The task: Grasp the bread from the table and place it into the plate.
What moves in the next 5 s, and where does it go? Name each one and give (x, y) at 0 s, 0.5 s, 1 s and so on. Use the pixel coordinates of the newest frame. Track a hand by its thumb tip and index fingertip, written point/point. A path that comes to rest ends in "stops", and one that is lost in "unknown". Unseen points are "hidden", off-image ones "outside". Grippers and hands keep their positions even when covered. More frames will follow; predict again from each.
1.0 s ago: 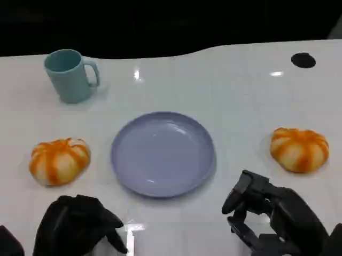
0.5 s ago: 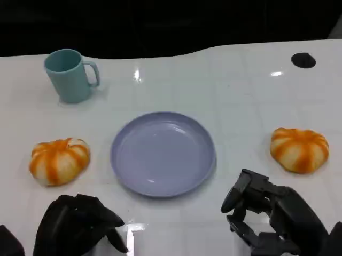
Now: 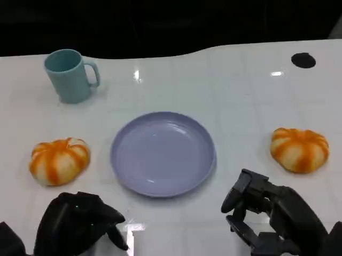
orange-striped bread roll: (299, 150) (299, 150) (299, 150) (299, 150) (299, 150) (299, 150) (299, 150) (298, 149) (298, 148) (276, 144) (242, 142)
left black robot hand: (127, 249)/(125, 220) (128, 248)/(125, 218) (128, 244)/(127, 215) (130, 243)/(128, 213) (131, 242)/(128, 213) (133, 242)/(129, 213) (134, 241)/(129, 214) stops
right black robot hand: (227, 217)/(223, 211) (231, 206)/(218, 184) (250, 190)/(229, 145) (276, 180)/(247, 132) (285, 179)/(254, 133) (291, 185)/(266, 138) (294, 179)/(272, 135) (292, 173)/(274, 135) (289, 168)/(274, 136) (263, 166)/(255, 135) (230, 166)/(223, 134)

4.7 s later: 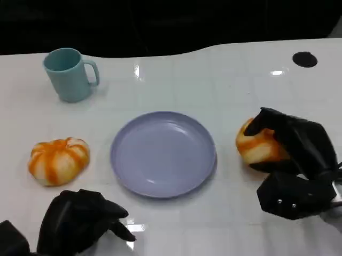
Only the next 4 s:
orange-striped bread roll: (264, 142) (227, 142) (195, 143) (173, 143) (155, 158) (150, 167) stops
right black robot hand: (250, 165)/(245, 134) (217, 166)/(209, 135) (191, 166)/(178, 132) (173, 166)/(157, 124) (167, 173)/(152, 123) (175, 180)/(159, 130) (195, 189)/(178, 157) (218, 198)/(205, 185) (226, 203)/(218, 197)

